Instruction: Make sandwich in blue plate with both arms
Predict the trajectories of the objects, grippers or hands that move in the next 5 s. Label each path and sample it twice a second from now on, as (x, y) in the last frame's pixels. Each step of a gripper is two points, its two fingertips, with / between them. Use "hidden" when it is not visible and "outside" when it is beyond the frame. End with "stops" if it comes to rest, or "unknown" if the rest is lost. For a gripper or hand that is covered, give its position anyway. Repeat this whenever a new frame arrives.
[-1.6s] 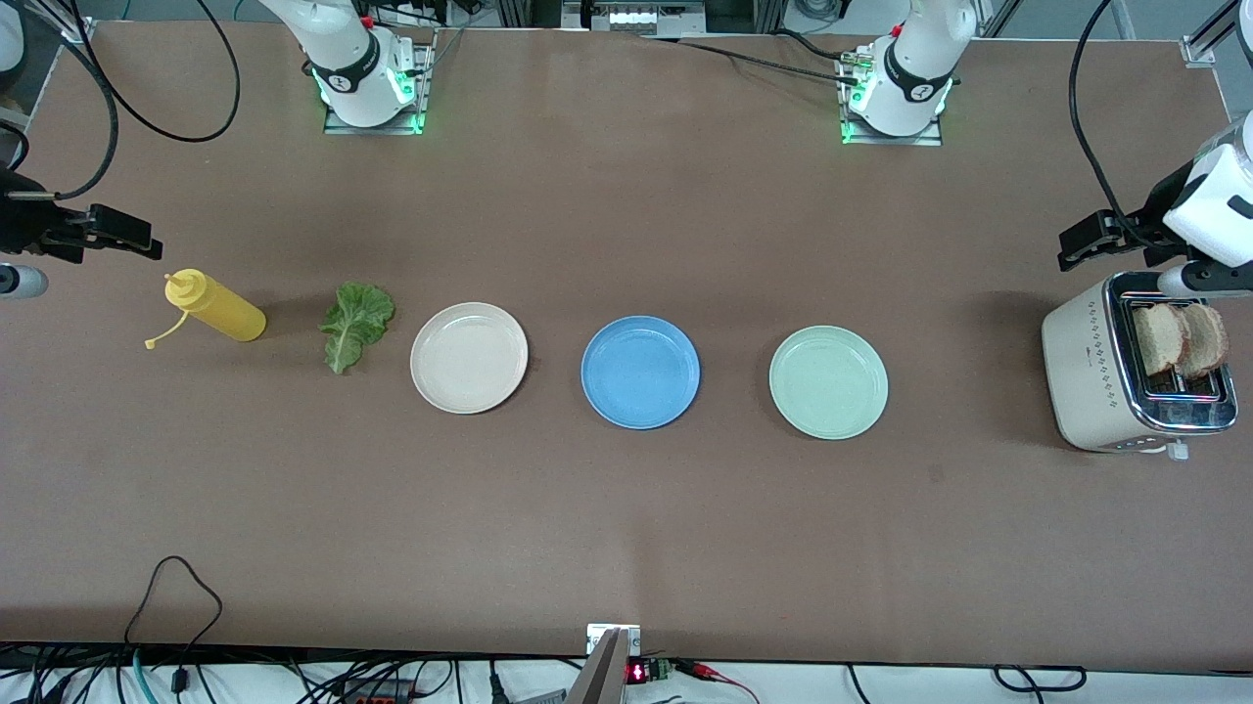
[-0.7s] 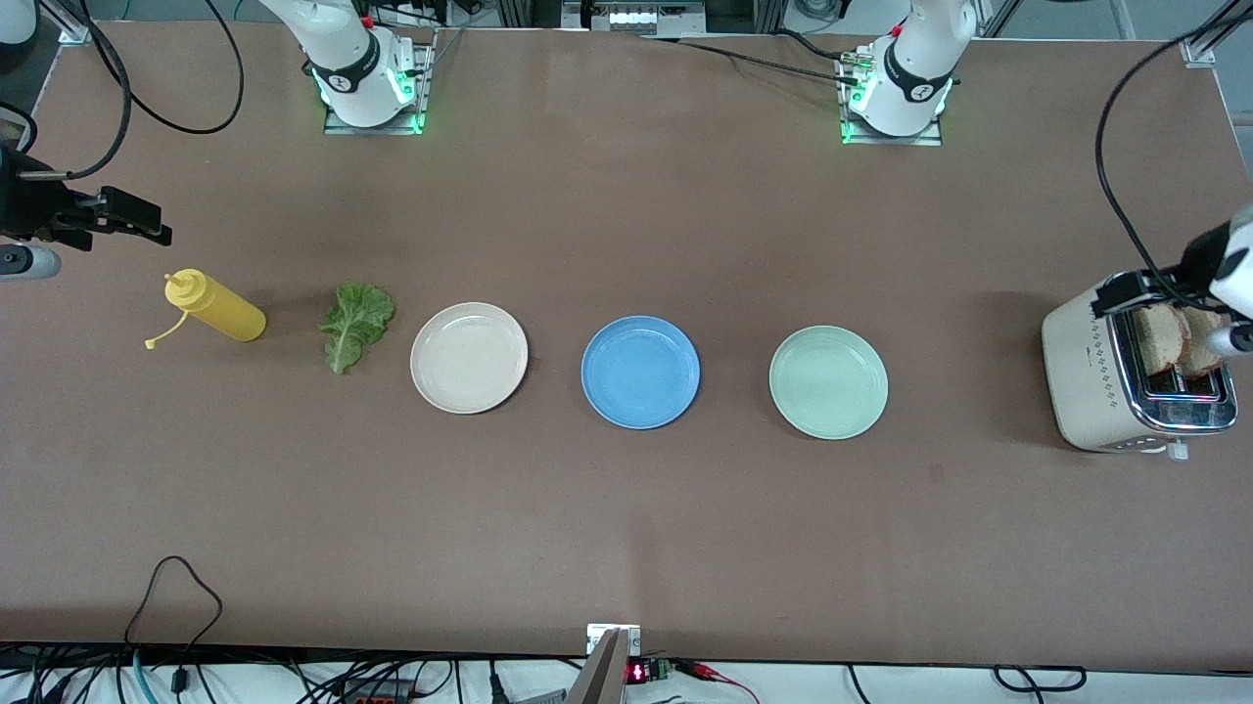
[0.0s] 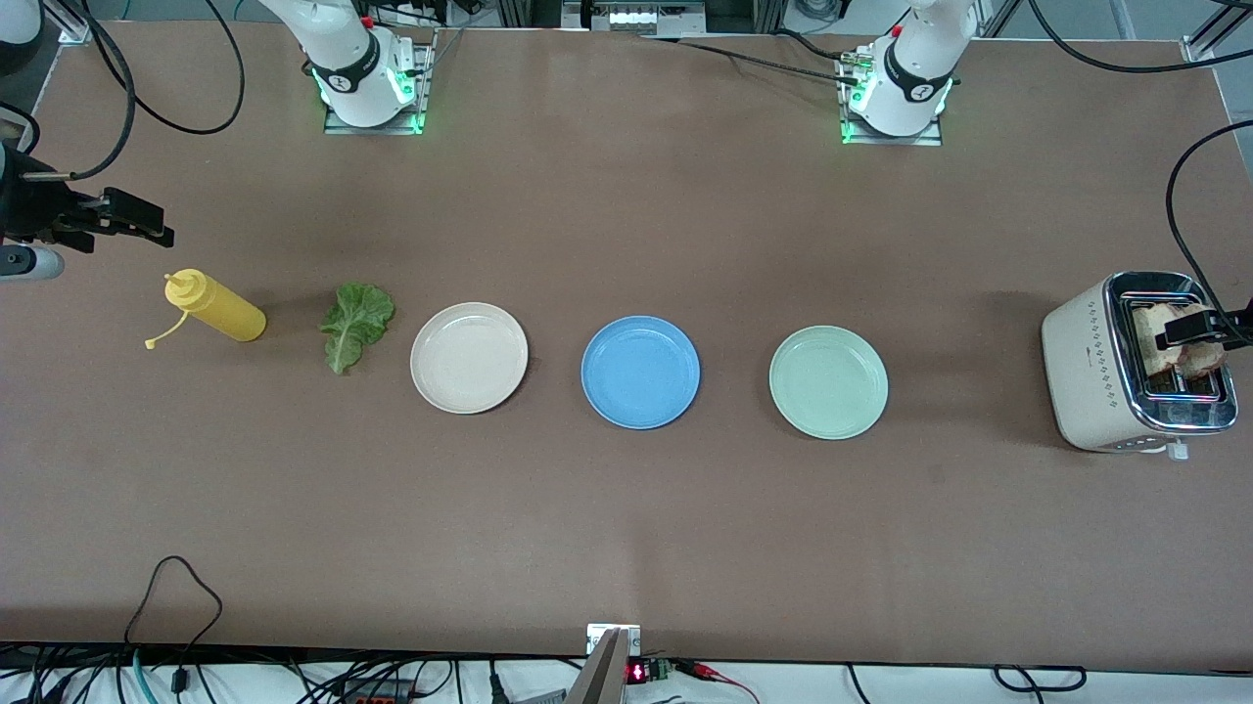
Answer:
bread slice: (1159, 340) (1162, 335) (1166, 330) (1169, 324) (991, 318) (790, 360) (705, 368) (653, 364) (628, 366) (643, 374) (644, 374)
robot's left gripper: (1161, 344)/(1223, 344) (1145, 343)/(1198, 343) (1142, 334)/(1161, 334) (1187, 306)/(1193, 306) (1015, 296)/(1020, 297) (801, 352)/(805, 353) (652, 349)/(656, 349) (623, 337)/(627, 337) (623, 351)/(644, 350) (655, 364)/(699, 359) (779, 379)/(830, 377)
robot's right gripper: (94, 246)/(168, 240) (98, 246)/(172, 240) (99, 246)/(172, 240) (99, 247)/(173, 241) (97, 245)/(171, 241) (96, 244)/(171, 243) (103, 242)/(178, 245) (106, 243)/(179, 246) (109, 245)/(182, 249) (117, 249)/(189, 251) (172, 268)/(241, 267)

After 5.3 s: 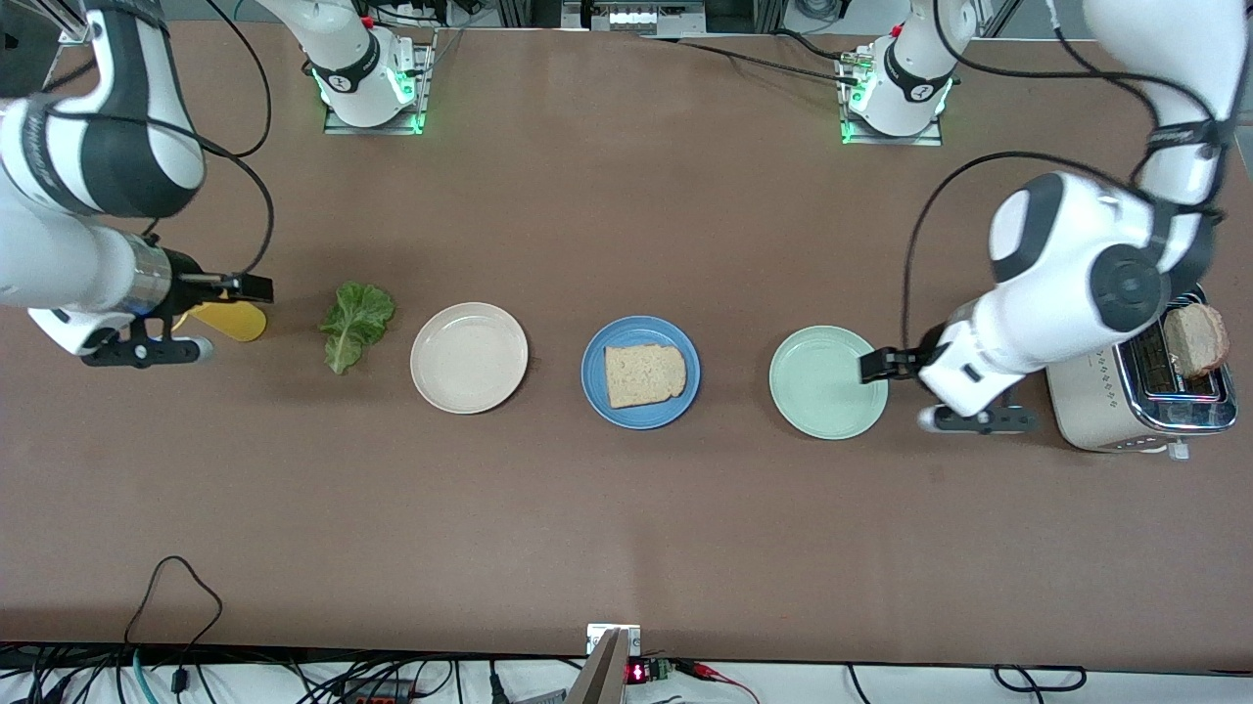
green lettuce leaf: (356, 325) (357, 325) (358, 325) (359, 324) (361, 322) (357, 321) (363, 317) (475, 323) (572, 344) (622, 363) (643, 359)
robot's left gripper: (864, 376)/(923, 377) (1009, 377)/(1082, 378) (1071, 318)/(1150, 317) (1054, 285)/(1131, 284) (1047, 285)/(1122, 283) (1050, 287)/(1126, 284) stops
robot's right gripper: (202, 299)/(267, 297) (263, 334)/(318, 332) (291, 344)/(343, 342) (309, 349)/(357, 347) (335, 350)/(346, 350) (334, 351)/(336, 351) (327, 346)/(330, 346) (432, 342)/(435, 343) (536, 350)/(537, 352) (582, 367)/(584, 369) (604, 362)/(607, 367)

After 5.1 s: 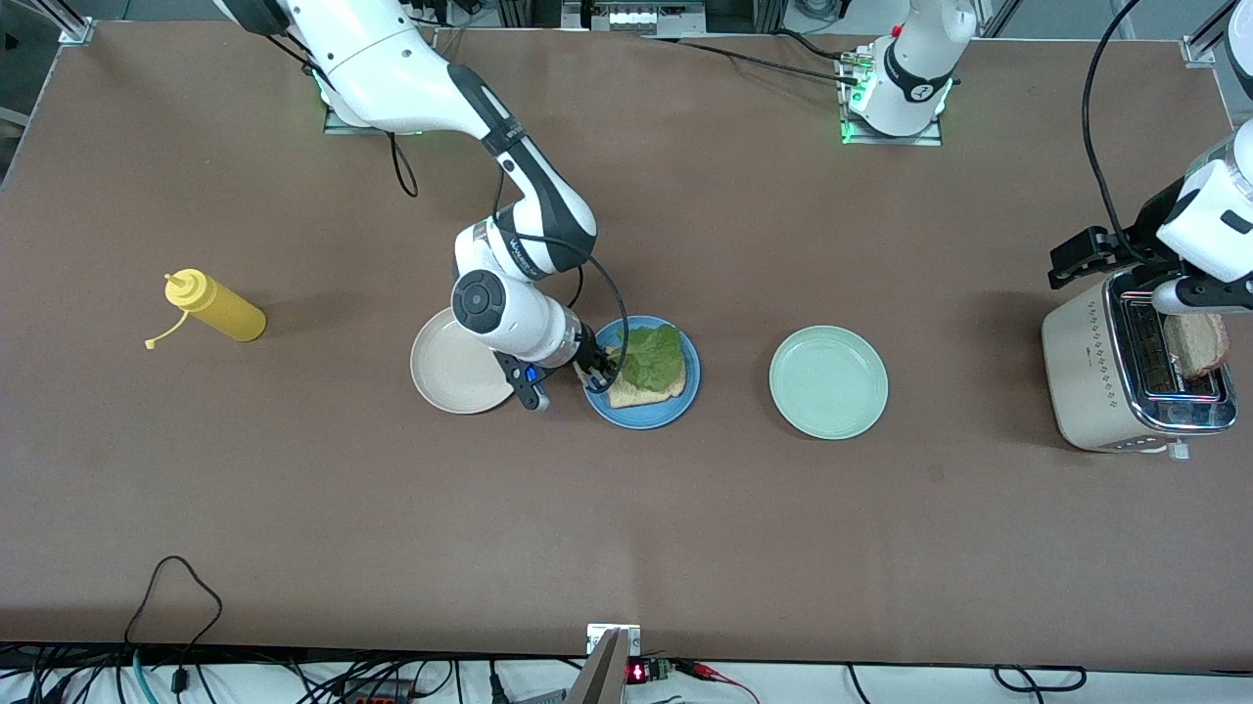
robot's right gripper: (605, 362)/(609, 368) (594, 350)/(616, 384) (557, 355)/(592, 392) (450, 339)/(498, 366) (320, 278)/(380, 278) (180, 263)/(235, 235) (97, 281)/(139, 234) (127, 297)/(156, 247) (160, 305)/(183, 257) (194, 330)/(215, 284) (216, 338)/(236, 293)

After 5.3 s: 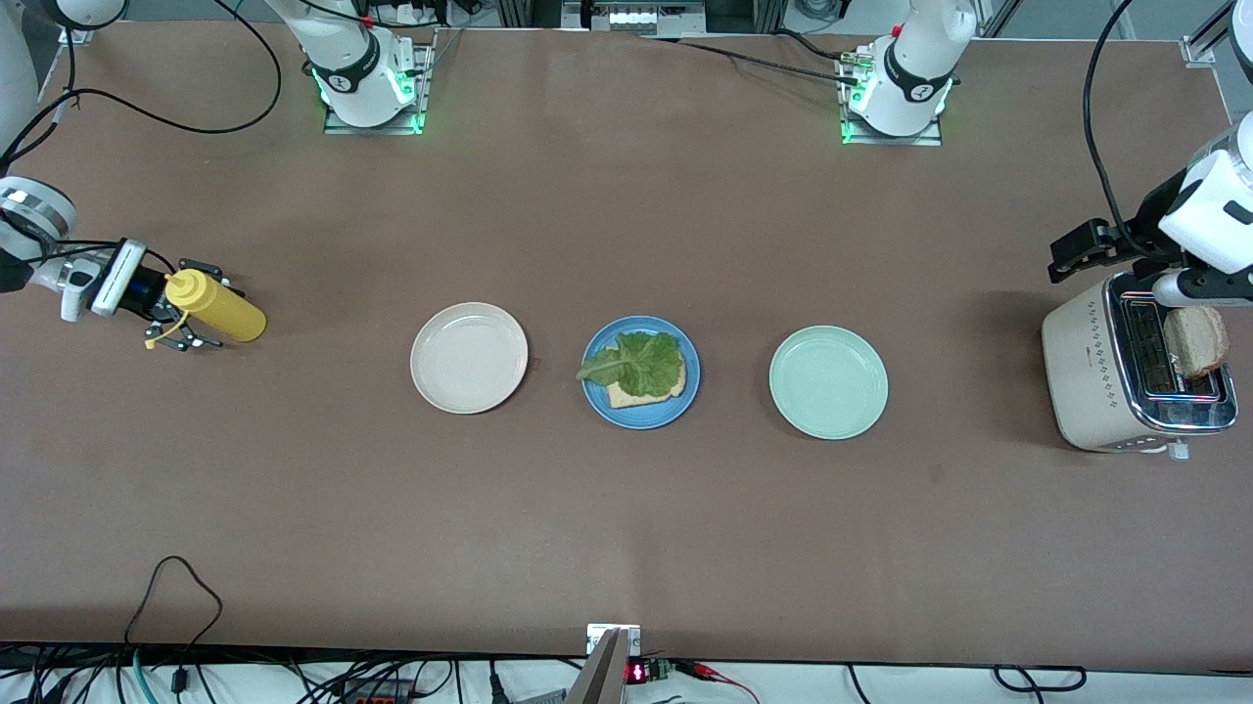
yellow mustard squeeze bottle: (217, 305) (229, 308) (246, 319) (258, 340) (317, 348) (408, 352) (469, 342) (529, 332) (524, 346) (503, 364) (378, 353)
robot's left gripper: (1054, 276)/(1132, 274) (1054, 276)/(1132, 274) (1054, 276)/(1132, 274) (1051, 276)/(1128, 275) (1067, 304)/(1138, 298) (1151, 324)/(1218, 316) (1186, 325)/(1251, 323) (1182, 318)/(1239, 322) (1175, 320)/(1215, 324) (1190, 331)/(1207, 333) (1215, 331)/(1224, 333)
robot's right gripper: (223, 342)/(243, 297) (247, 346)/(265, 300) (276, 345)/(285, 314) (280, 372)/(287, 337) (326, 376)/(336, 338) (390, 375)/(406, 339) (459, 355)/(475, 323) (499, 353)/(509, 322) (512, 359)/(519, 329) (467, 386)/(481, 353) (374, 383)/(387, 343)

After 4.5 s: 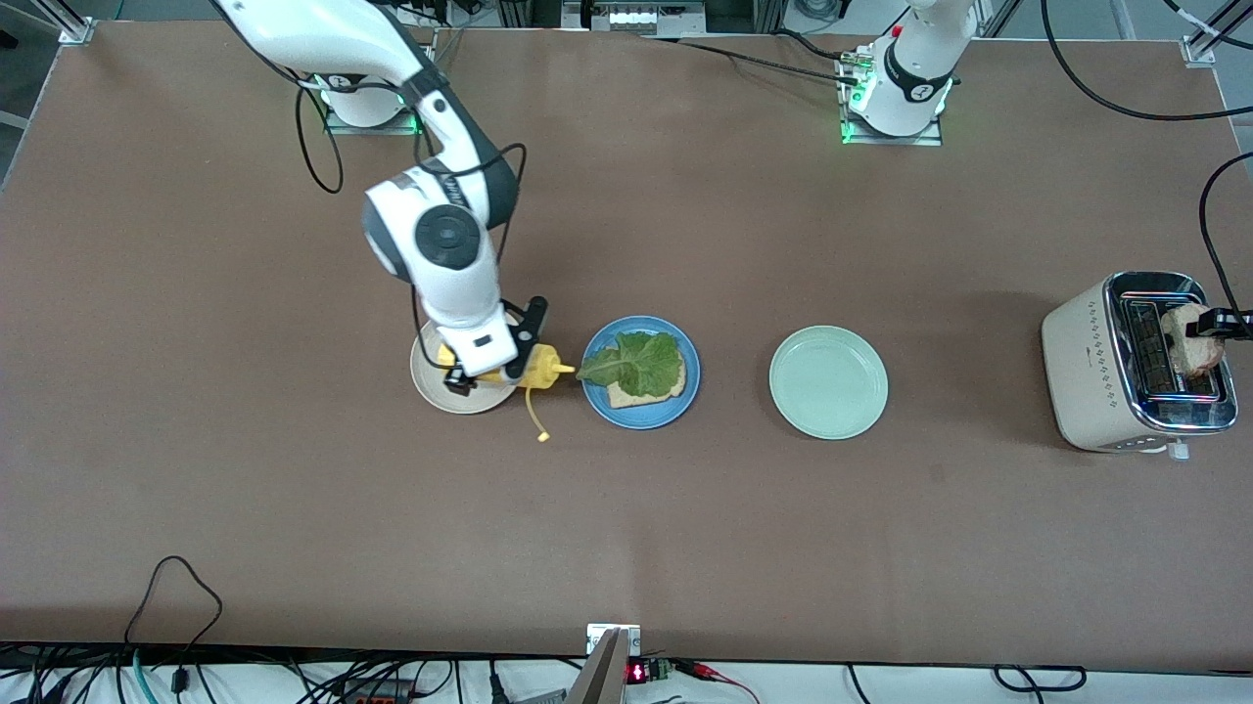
bread slice: (1190, 340) (1192, 339) (1087, 333) (922, 327) (810, 329) (697, 331) (636, 336) (627, 343) (631, 348) stops
yellow mustard squeeze bottle: (505, 364) (380, 353) (264, 330) (205, 311) stops
robot's left gripper: (1189, 331)/(1208, 333) (1214, 332)/(1223, 333) (1152, 310)/(1161, 313) (887, 332)/(892, 334) (727, 343)/(731, 344) (664, 322)/(669, 323) (652, 320)/(656, 321) (644, 327)/(647, 329) (643, 333)/(663, 344) (674, 356)/(701, 374) (697, 372)/(724, 390)
robot's right gripper: (468, 386)/(482, 353) (376, 383)/(390, 343) (272, 363)/(279, 322) (222, 341)/(225, 304) (232, 338)/(235, 305) (237, 340)/(241, 308) (229, 346)/(235, 309) (210, 349)/(219, 301) (165, 354)/(178, 305) (92, 351)/(108, 297) (8, 331)/(41, 265)

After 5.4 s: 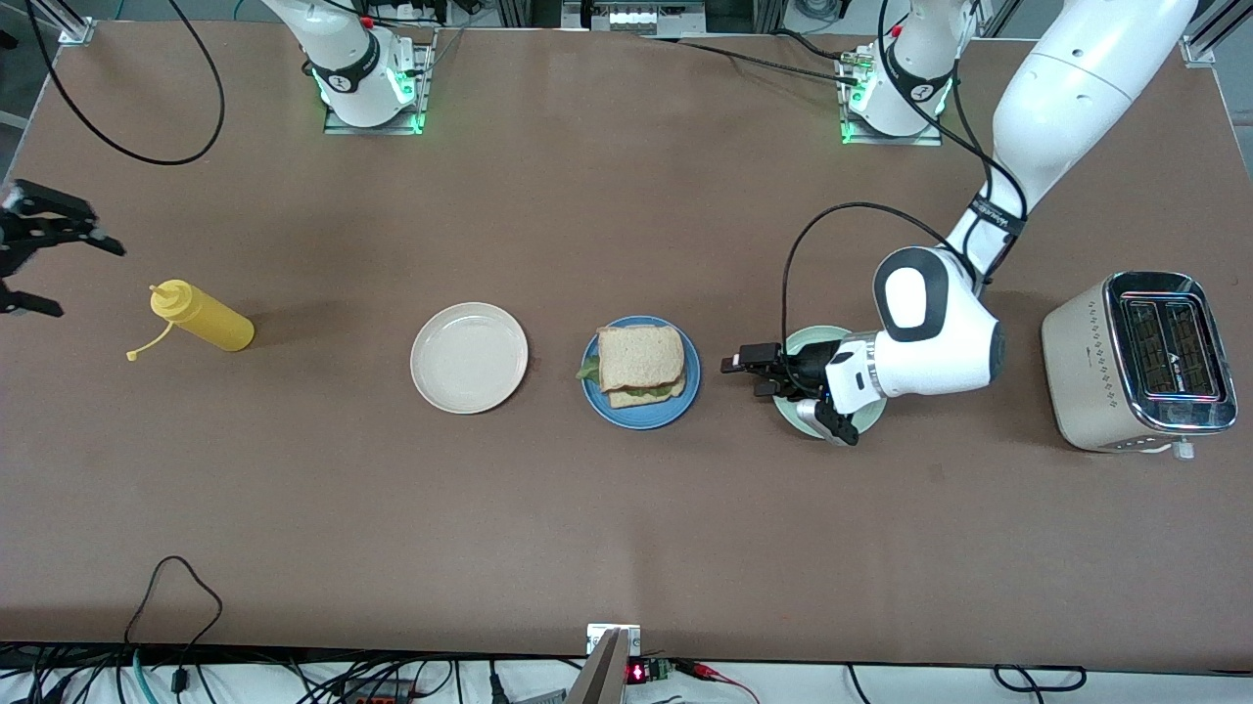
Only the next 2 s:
robot's left gripper: (722, 367)/(753, 389) (817, 364)/(859, 389) (985, 359)/(1054, 371) (1047, 294)/(1122, 297) (1037, 256)/(1112, 259)
robot's right gripper: (63, 309)/(121, 253) (109, 268)/(187, 245) (71, 262)/(152, 247) (70, 255)/(149, 240) (71, 241)/(149, 234)

